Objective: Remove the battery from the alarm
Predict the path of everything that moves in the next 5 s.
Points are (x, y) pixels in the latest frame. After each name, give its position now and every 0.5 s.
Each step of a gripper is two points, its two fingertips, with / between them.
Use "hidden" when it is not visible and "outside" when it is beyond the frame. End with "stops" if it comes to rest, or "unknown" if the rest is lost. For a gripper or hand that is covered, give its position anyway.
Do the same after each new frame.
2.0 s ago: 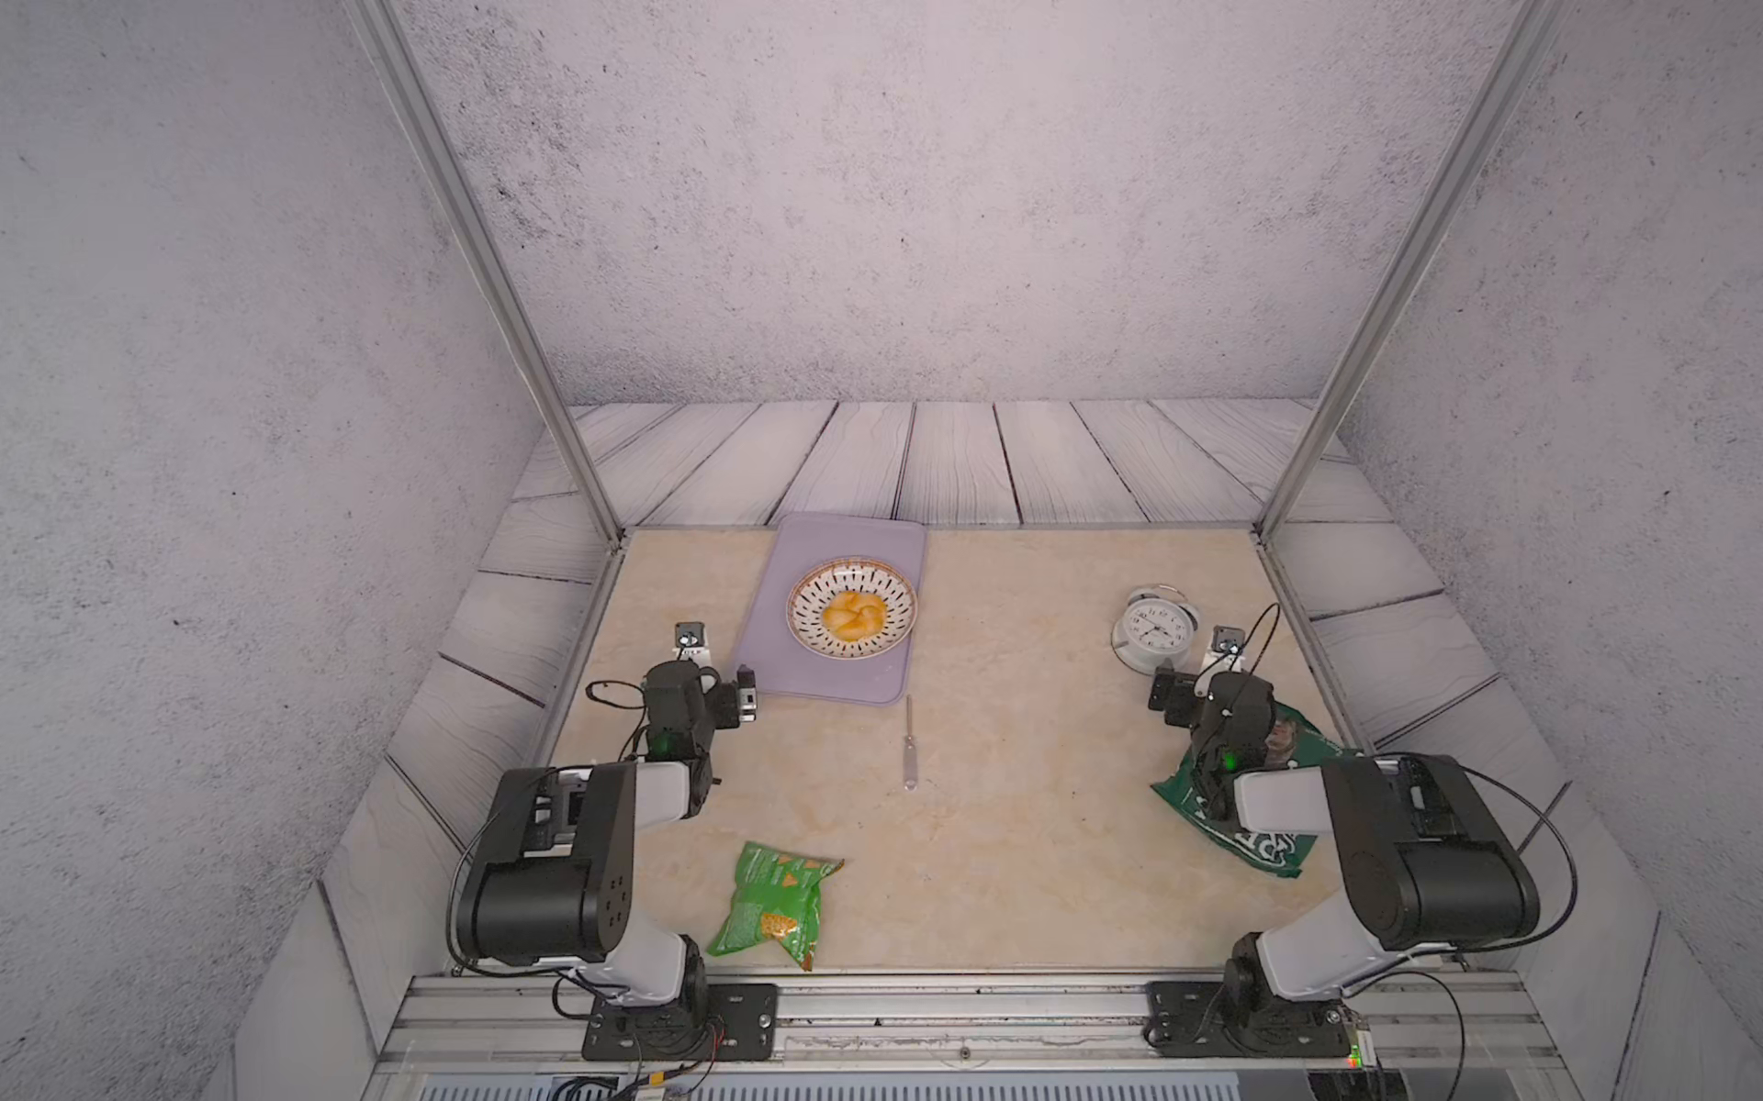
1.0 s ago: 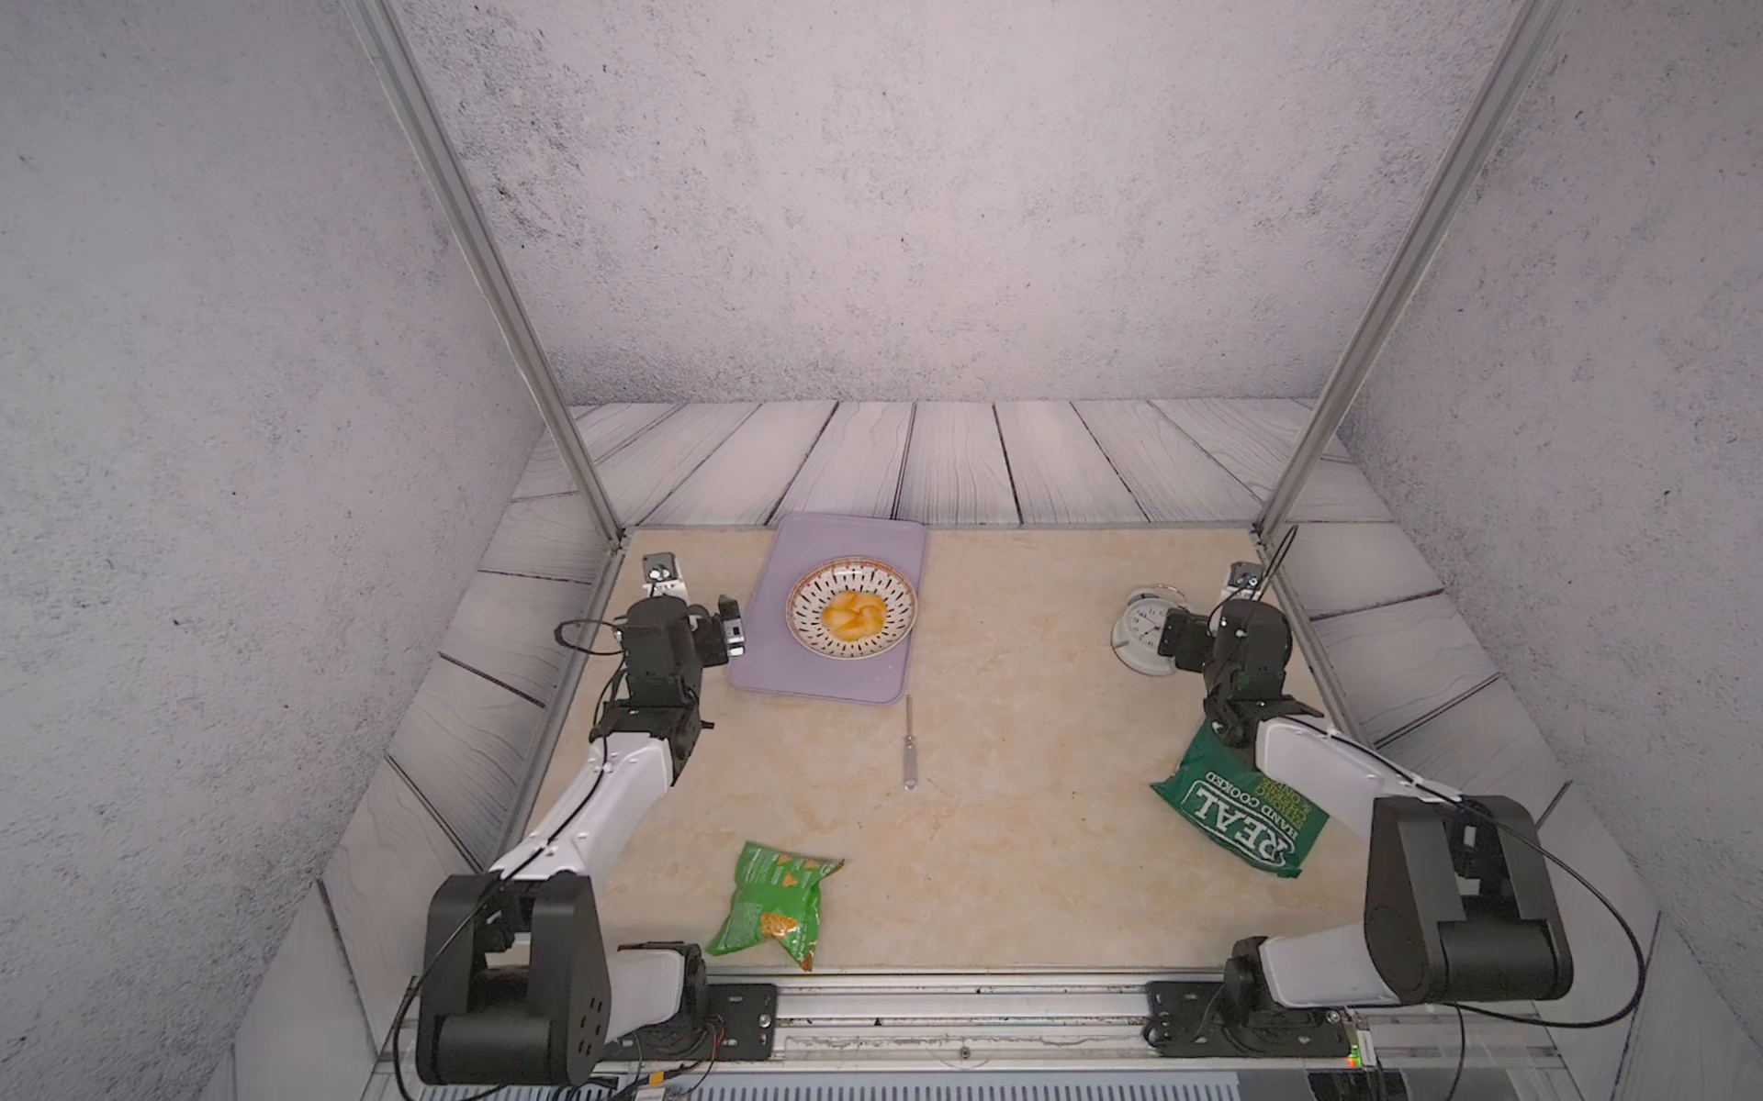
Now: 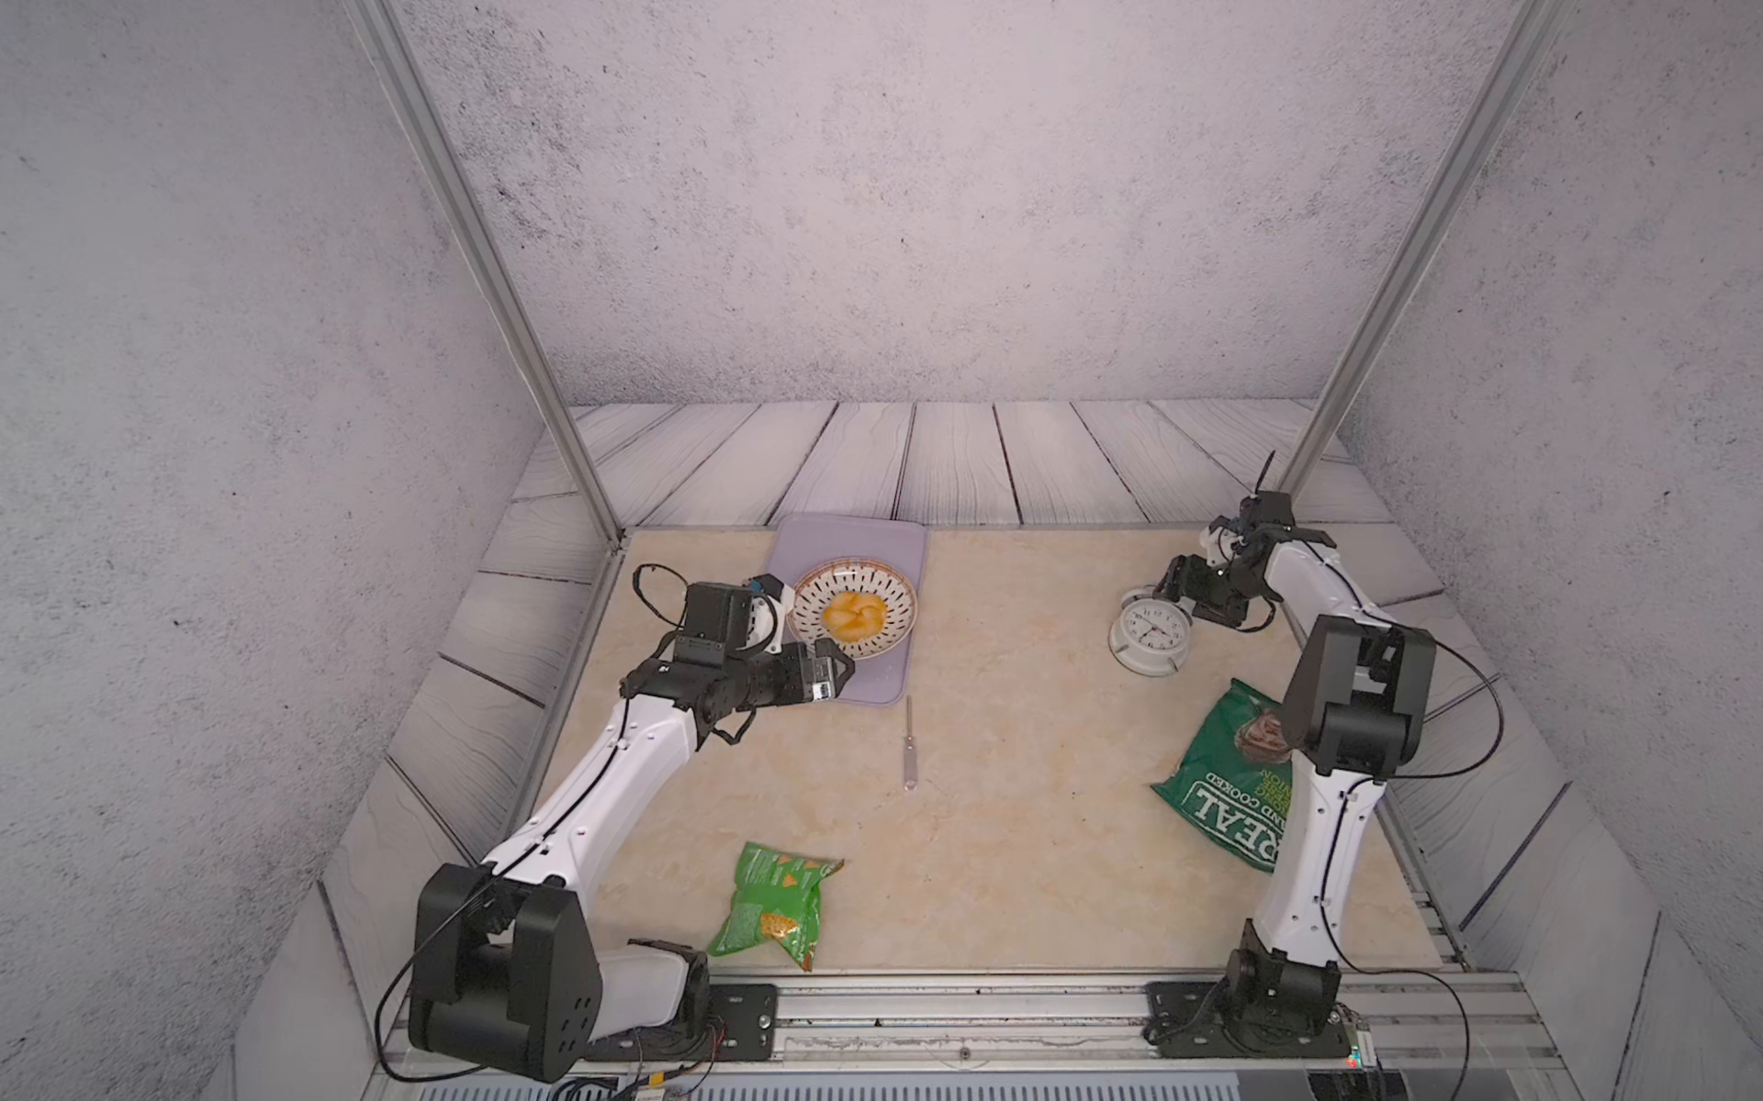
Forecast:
white twin-bell alarm clock: (1151, 630) (1044, 685) (995, 757) (995, 757) (992, 755) (990, 753) (964, 738) (982, 739) (1004, 736) (980, 726) (989, 721)
robot's left gripper: (794, 676)/(852, 667) (810, 687)/(867, 678) (869, 706)/(915, 699) (942, 692)/(961, 686) (974, 717)/(974, 717) (950, 679)/(951, 679) (942, 684)/(944, 683) (939, 686)/(941, 685) (850, 615)/(911, 606) (827, 721)/(891, 721) (831, 735)/(894, 735)
robot's right gripper: (1148, 595)/(1187, 612) (1050, 679)/(1079, 679) (1000, 741)/(1026, 725) (1019, 704)/(1062, 692) (1030, 737)/(1074, 727) (993, 783)/(1047, 734) (935, 778)/(980, 722) (952, 752)/(979, 723) (1019, 721)/(1053, 706) (981, 721)/(1008, 728) (1001, 653)/(1037, 661)

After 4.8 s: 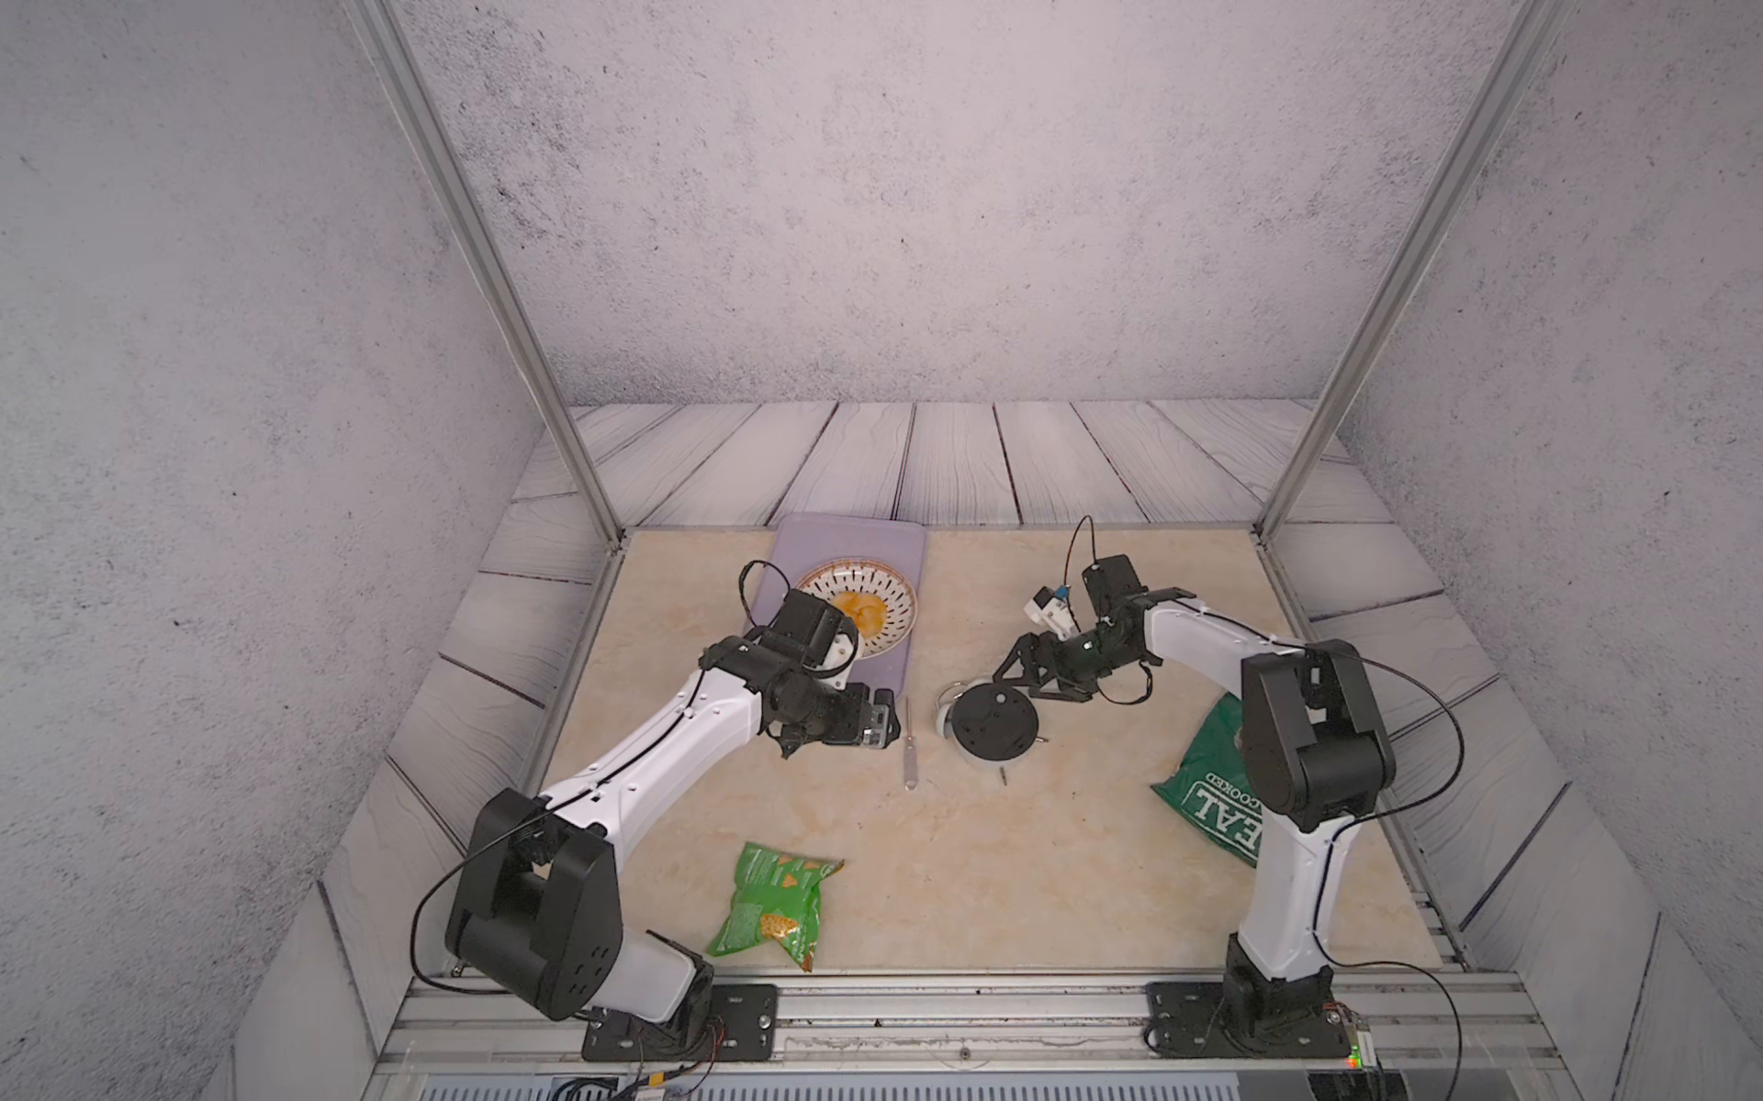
white twin-bell alarm clock: (989, 721) (989, 721) (1003, 726) (1011, 729) (1011, 729) (1002, 734) (957, 758) (948, 762) (948, 762) (933, 750) (927, 743)
clear-handled screwdriver: (909, 743) (909, 743) (909, 743) (909, 743) (906, 743) (892, 739) (874, 731) (873, 723) (862, 763) stops
small black battery cover: (1014, 735) (1014, 735) (1029, 740) (1039, 743) (1039, 743) (1030, 746) (987, 762) (978, 765) (978, 765) (963, 743) (957, 732)
robot's left gripper: (833, 731)/(896, 732) (821, 735)/(881, 730) (826, 745)/(873, 739) (873, 724)/(905, 724) (901, 724)/(917, 727) (901, 710)/(903, 711) (872, 691)/(874, 691) (879, 664)/(881, 664) (865, 749)/(873, 747) (855, 737)/(885, 733) (866, 733)/(910, 730)
robot's right gripper: (992, 681)/(1027, 694) (965, 658)/(992, 658) (921, 726)/(942, 721) (1015, 687)/(1065, 681) (1068, 717)/(1129, 726) (1015, 699)/(1050, 698) (943, 724)/(957, 716) (983, 680)/(1021, 668) (987, 761)/(1023, 768) (960, 726)/(977, 727) (976, 733)/(1001, 727)

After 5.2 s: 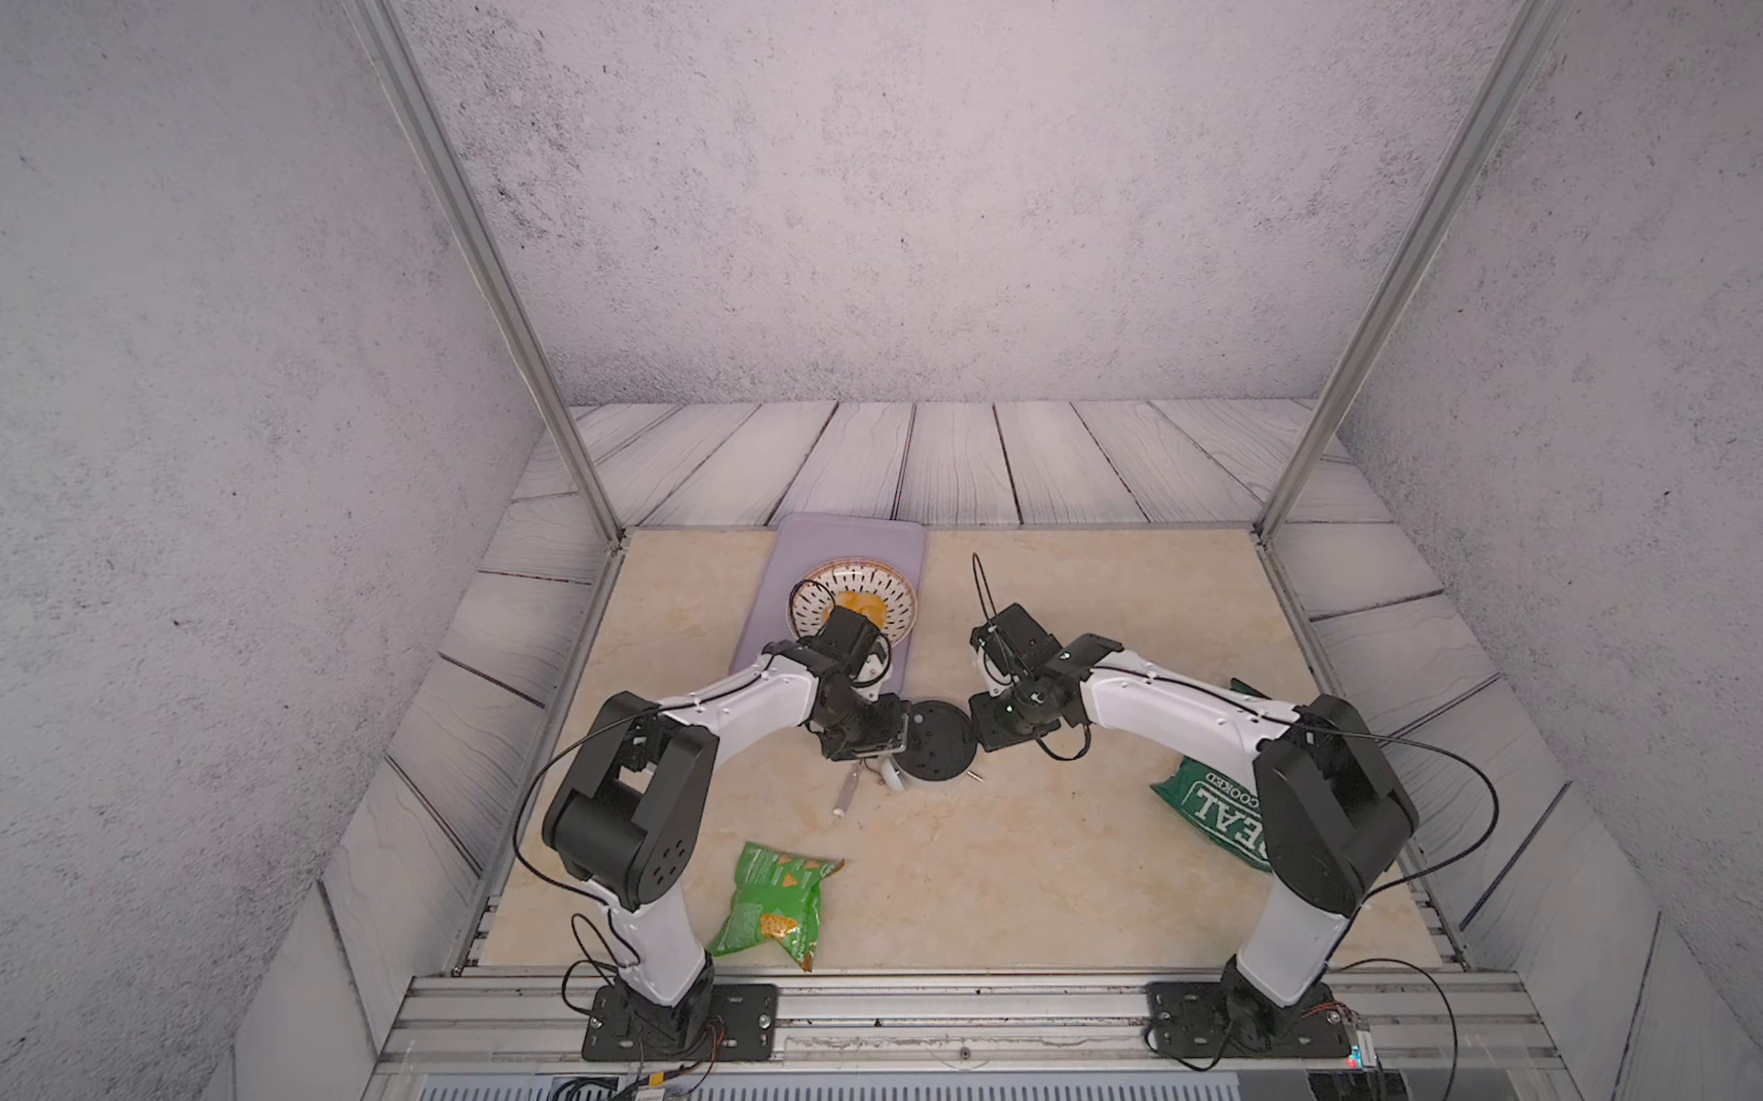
robot's left gripper: (878, 753)/(918, 747) (894, 755)/(928, 745) (901, 758)/(934, 745) (904, 760)/(936, 746) (906, 761)/(938, 748) (903, 748)/(948, 737) (913, 757)/(950, 747) stops

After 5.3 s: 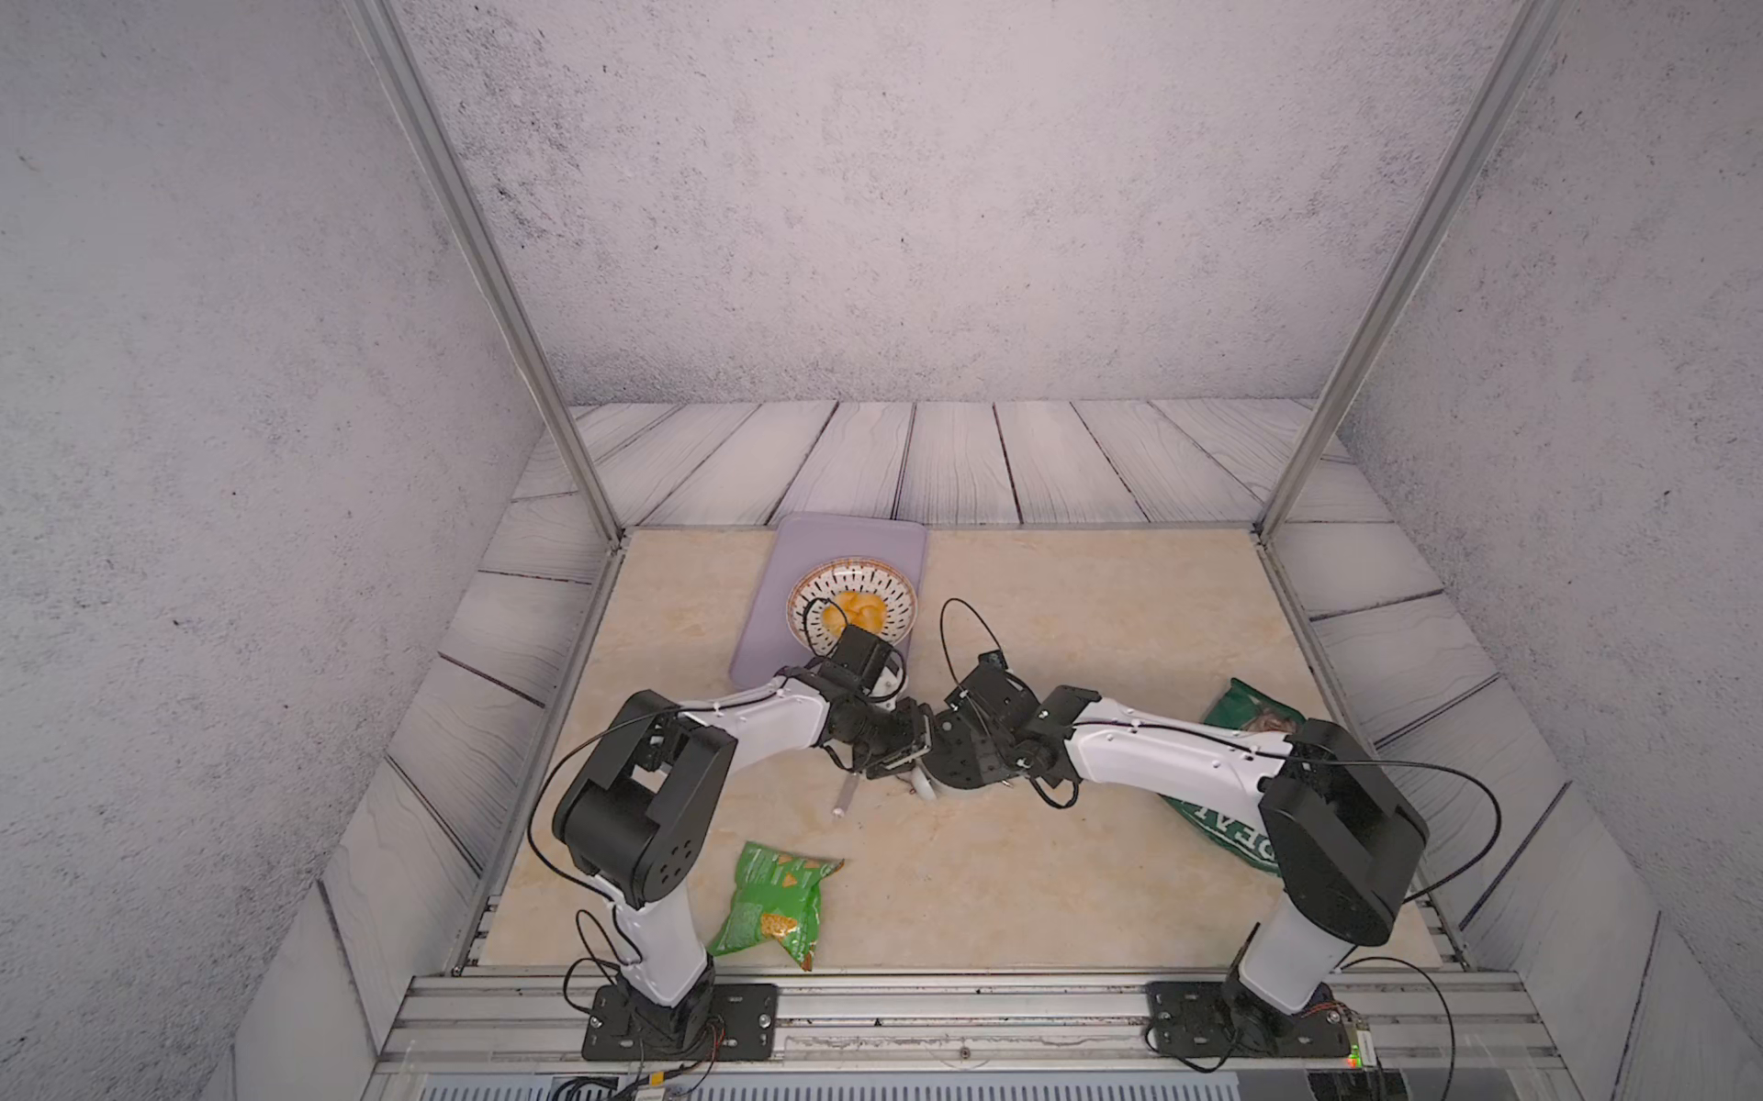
small black battery cover: hidden hidden hidden hidden (988, 735) (985, 740) (981, 740) (978, 740) (980, 740) (1005, 733) (1045, 720)
robot's left gripper: (914, 766)/(948, 750) (914, 765)/(948, 749) (914, 764)/(948, 749) (913, 764)/(947, 749) (909, 764)/(944, 750) (902, 765)/(939, 752) (877, 755)/(927, 744) (842, 740)/(902, 737) (842, 746)/(902, 742) (844, 746)/(904, 742) (824, 741)/(879, 734)
robot's right gripper: (1001, 745)/(1017, 741) (1001, 740)/(1012, 736) (1000, 732)/(1012, 727) (996, 739)/(1008, 734) (996, 736)/(1008, 733) (1000, 746)/(1014, 742) (984, 723)/(1002, 719) (968, 744)/(981, 749) (959, 738)/(970, 745) (961, 742)/(962, 742) (1050, 672)/(1051, 673)

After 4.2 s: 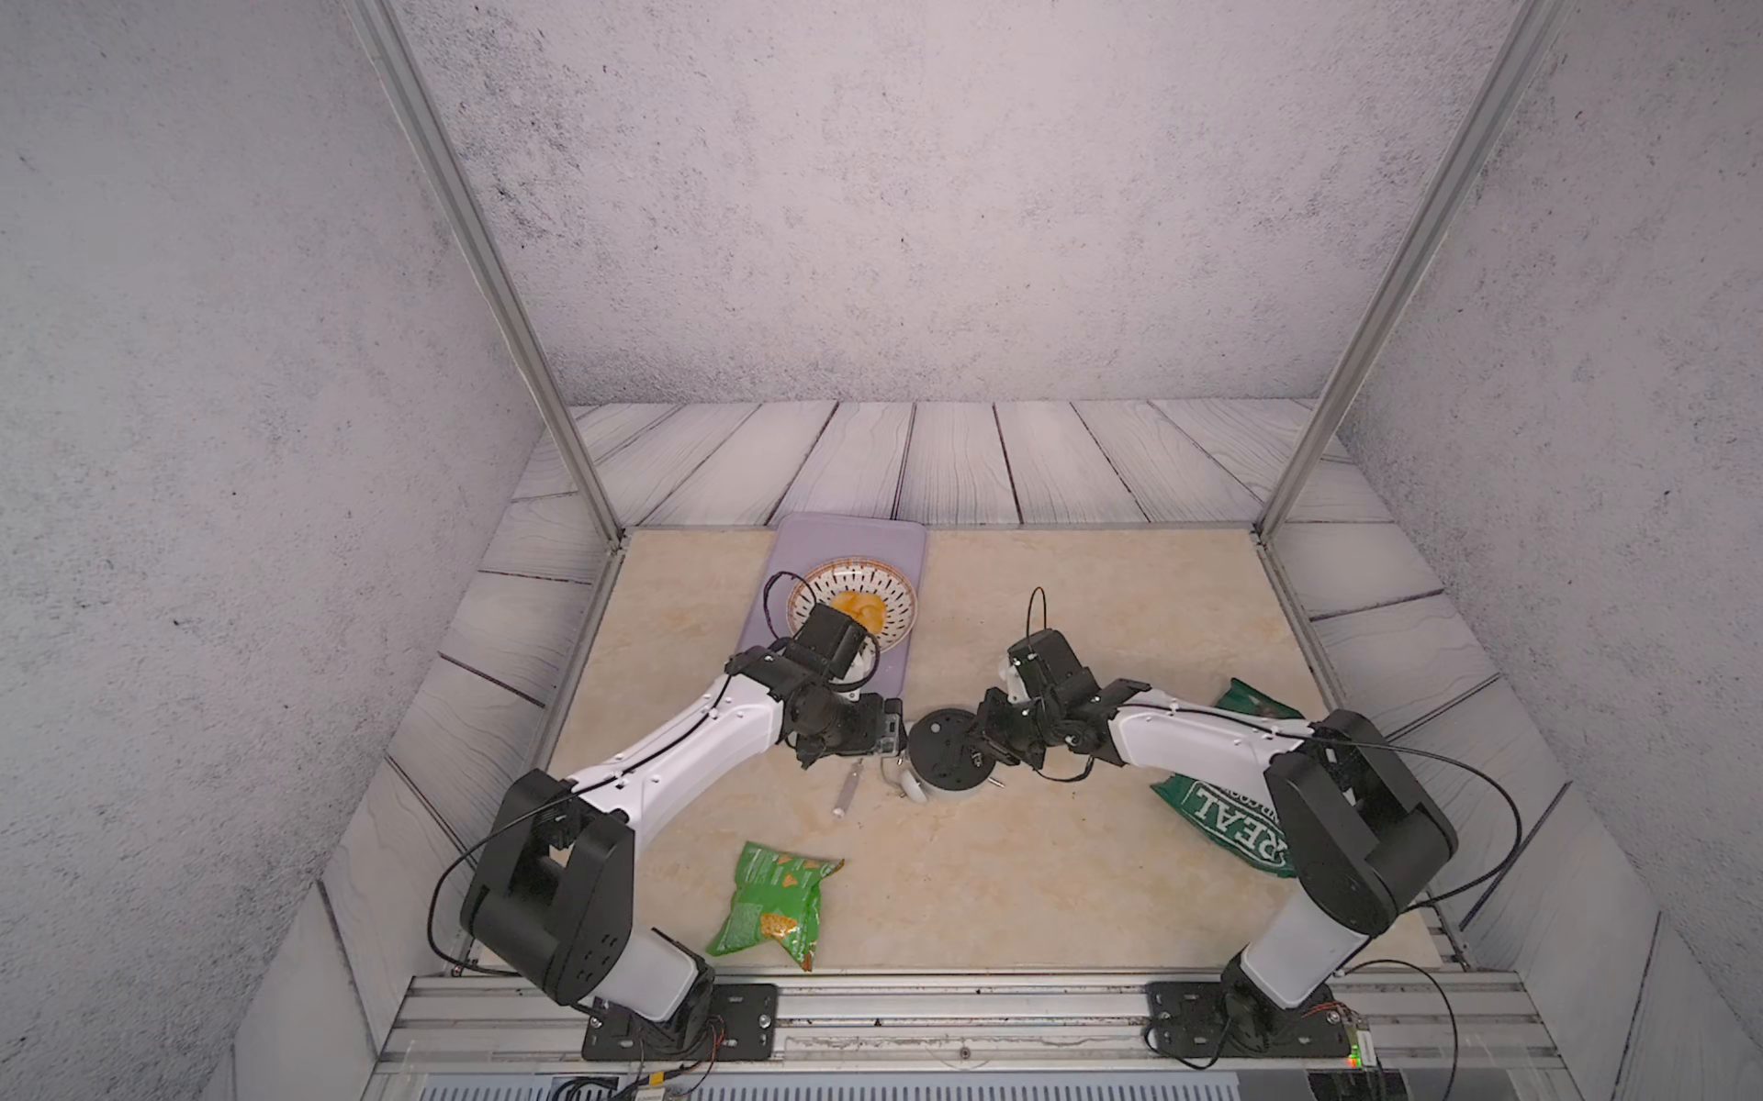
clear-handled screwdriver: (854, 773) (854, 773) (854, 773) (852, 773) (853, 754) (879, 659) (934, 635) (961, 635) (1004, 694) hidden hidden
small black battery cover: (981, 740) (1021, 728) (1061, 715) (1073, 717) (1074, 718) hidden hidden hidden hidden hidden hidden
robot's left gripper: (844, 746)/(903, 742) (840, 744)/(899, 740) (827, 759)/(869, 757) (837, 784)/(864, 786) (848, 768)/(857, 768) (898, 648)/(904, 643) (961, 642)/(965, 637) (974, 644)/(977, 639) (902, 637)/(931, 627) (913, 712)/(946, 713) (902, 767)/(927, 758)
robot's right gripper: (959, 739)/(966, 743) (972, 732)/(972, 733) (1080, 690)/(1081, 691) (1079, 709)/(1090, 718) (1084, 680)/(1108, 690) (965, 708)/(997, 697) (940, 678)/(960, 667) (960, 670)/(968, 665) (1015, 734)/(1024, 727) (1055, 799)/(1065, 793) (1046, 807)/(1057, 800)

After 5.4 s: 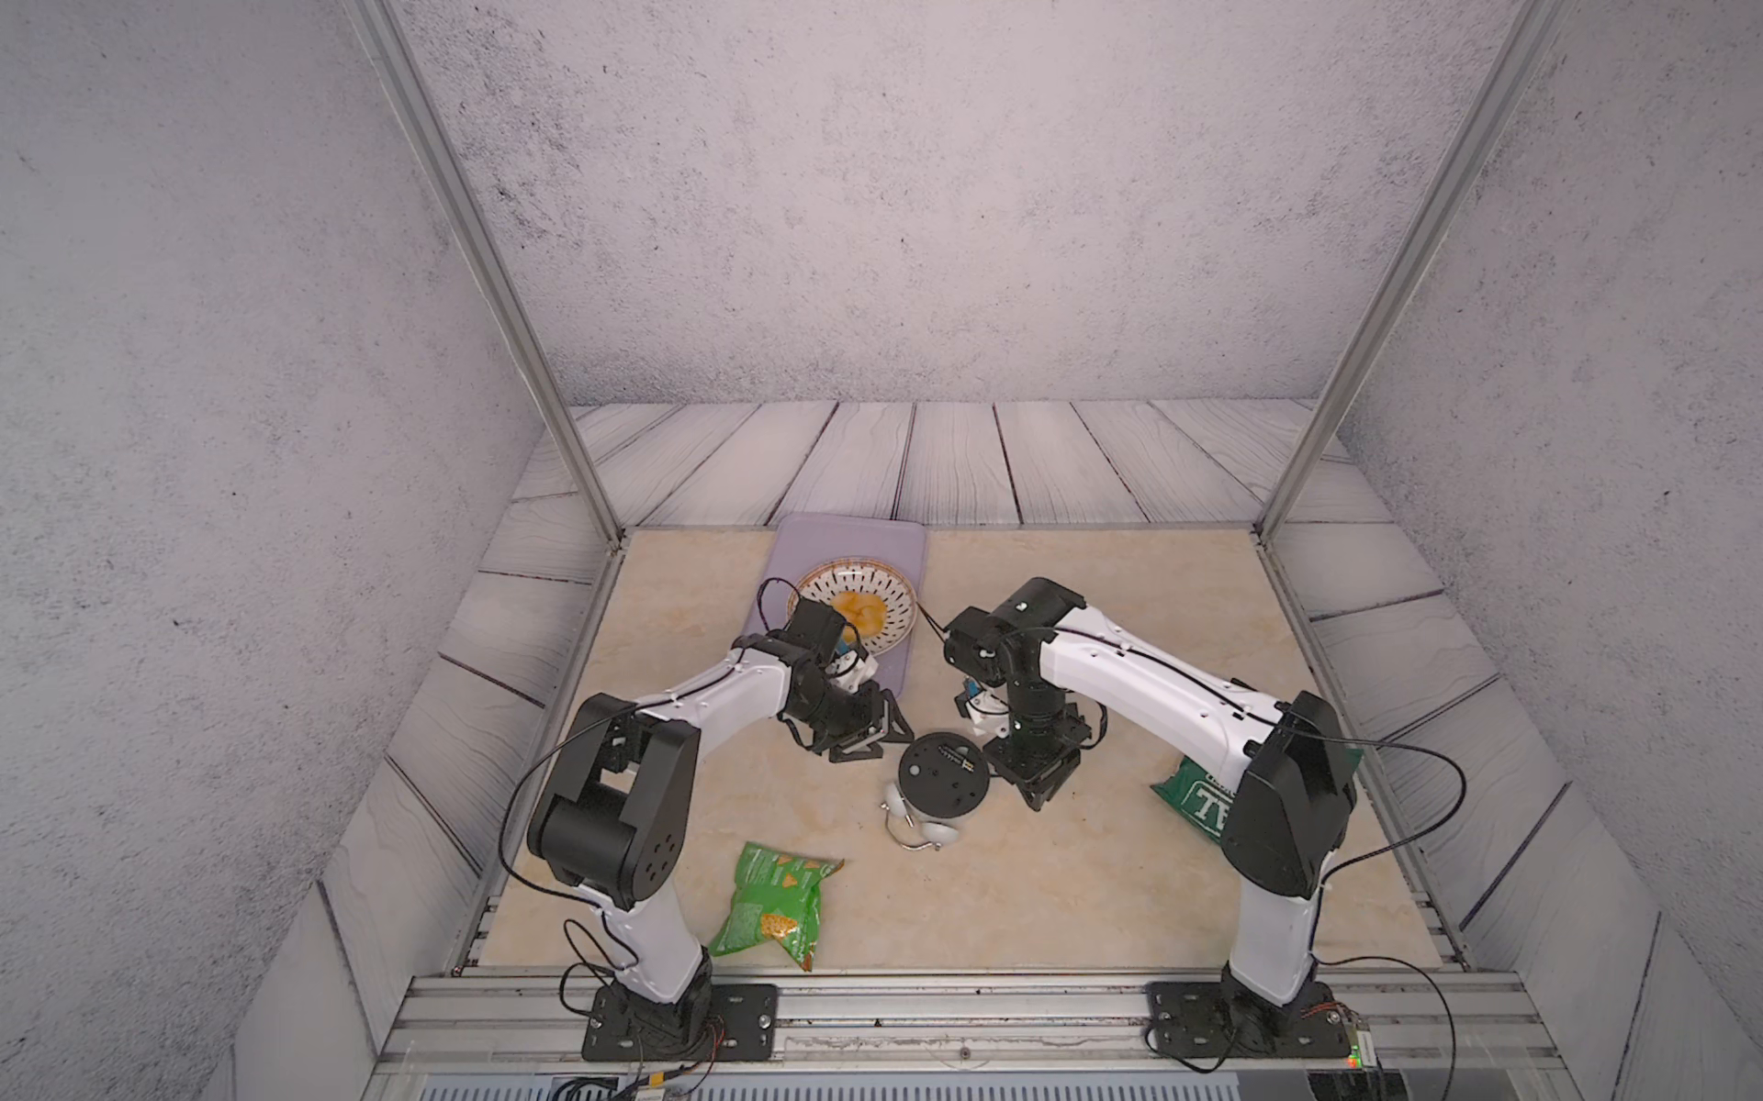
clear-handled screwdriver: hidden hidden hidden hidden hidden hidden (996, 680) (990, 662) (976, 635) (950, 586) (948, 586)
robot's left gripper: (883, 753)/(913, 739) (894, 747)/(920, 736) (906, 751)/(924, 742) (912, 754)/(923, 749) (920, 771)/(930, 767) (911, 773)/(924, 769) (866, 667)/(912, 651) (961, 641)/(980, 616) (936, 596)/(936, 595) (905, 559)/(905, 558) (918, 561)/(918, 560)
robot's right gripper: (1036, 807)/(1046, 798) (1028, 800)/(1038, 791) (1029, 797)/(1037, 787) (1035, 799)/(1042, 789) (1011, 789)/(1017, 778) (981, 780)/(988, 770) (1019, 718)/(1026, 708) (1001, 696)/(1007, 685) (1001, 654)/(1034, 627) (996, 571)/(1011, 586) (982, 543)/(983, 551)

